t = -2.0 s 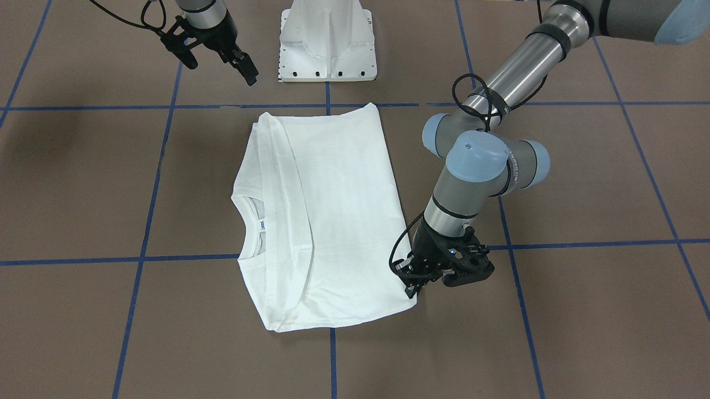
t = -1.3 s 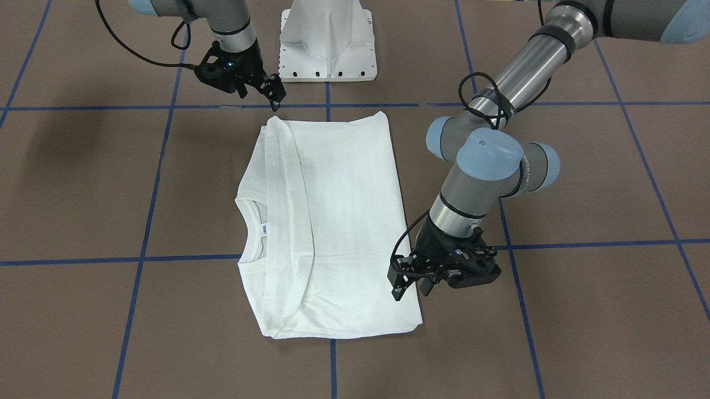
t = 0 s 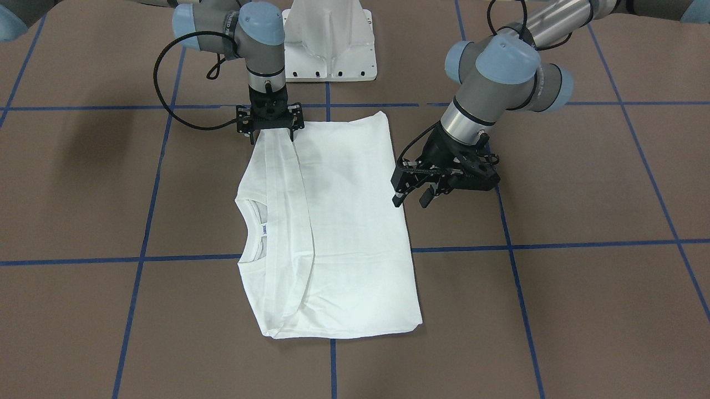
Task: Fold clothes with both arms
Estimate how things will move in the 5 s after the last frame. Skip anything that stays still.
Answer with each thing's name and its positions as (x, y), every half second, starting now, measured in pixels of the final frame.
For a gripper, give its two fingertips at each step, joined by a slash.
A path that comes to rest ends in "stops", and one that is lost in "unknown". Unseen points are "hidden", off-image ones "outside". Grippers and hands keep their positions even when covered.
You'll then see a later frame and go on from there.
robot's left gripper: (421, 206)/(396, 205) (419, 201)/(394, 200) (414, 190)/(388, 189) (421, 176)/(395, 174) (423, 161)/(397, 159) (415, 153)/(389, 151) (416, 151)/(390, 149) (416, 151)/(391, 149) (416, 151)/(390, 149) (415, 149)/(389, 146) (414, 144)/(387, 141)
robot's right gripper: (290, 140)/(255, 142) (257, 140)/(220, 144) (258, 135)/(221, 134) (284, 162)/(246, 163) (296, 201)/(257, 202) (261, 221)/(220, 224) (260, 212)/(218, 215) (295, 195)/(256, 199) (297, 195)/(259, 198) (271, 208)/(232, 213) (237, 203)/(195, 209)

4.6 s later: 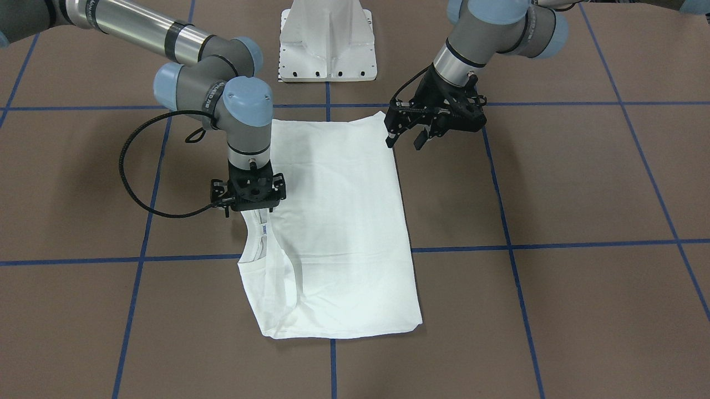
robot's left gripper: (414, 147)/(388, 145) (414, 143)/(388, 140) (415, 141)/(388, 139) (415, 141)/(388, 138) (414, 141)/(388, 138) (414, 140)/(387, 137) (414, 139)/(387, 135) (415, 138)/(389, 135) (413, 134)/(386, 130) (412, 126)/(385, 121) (404, 119)/(378, 116)
robot's right gripper: (254, 211)/(214, 217) (242, 201)/(200, 206) (267, 203)/(224, 204) (294, 239)/(252, 239) (284, 267)/(241, 268) (244, 285)/(199, 289) (255, 252)/(208, 254) (263, 195)/(222, 189) (277, 168)/(245, 156) (280, 139)/(256, 124) (274, 130)/(255, 114)

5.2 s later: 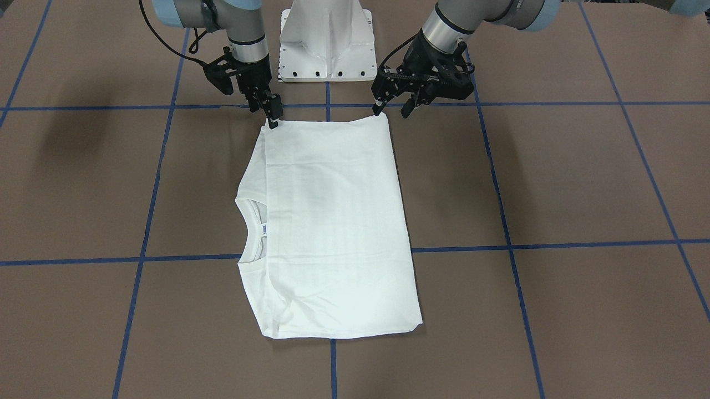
white T-shirt: (330, 231) (330, 231) (330, 231) (330, 231) (330, 230) (330, 229) (330, 229) (330, 229) (330, 229) (330, 229) (330, 200)
robot's left gripper: (401, 117)/(375, 114) (400, 114)/(374, 112) (400, 112)/(374, 110) (399, 112)/(373, 110) (397, 109)/(371, 108) (387, 93)/(365, 97) (392, 102)/(371, 106) (393, 112)/(375, 117) (388, 115)/(372, 119) (380, 119)/(376, 120) (376, 102)/(375, 102)
robot's right gripper: (273, 128)/(255, 112) (273, 128)/(259, 117) (270, 136)/(256, 125) (274, 138)/(262, 128) (269, 133)/(267, 132) (269, 128)/(268, 127) (269, 127)/(268, 126) (268, 127)/(267, 126) (268, 128)/(267, 126) (268, 127)/(267, 126) (271, 118)/(270, 117)

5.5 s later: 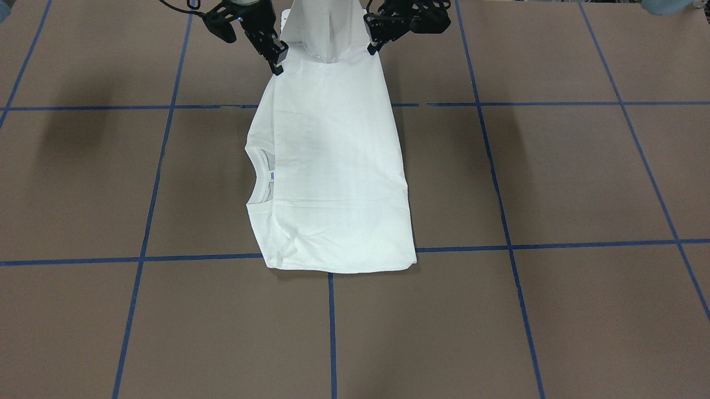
white T-shirt: (331, 172) (331, 171) (332, 189) (329, 202) (327, 214) stops
robot's left gripper: (371, 56)/(370, 56) (375, 67)/(374, 67) (385, 160)/(384, 160) (396, 206)/(395, 206) (422, 233)/(408, 235) (452, 252)/(430, 254) (505, 243)/(481, 238) (634, 236)/(606, 223) outside/(706, 223) outside outside
robot's right gripper: (279, 76)/(278, 75) (270, 87)/(269, 86) (261, 165)/(259, 163) (269, 223)/(268, 222) (267, 262)/(253, 252) (230, 295)/(193, 274) (129, 294)/(88, 281) outside outside outside outside

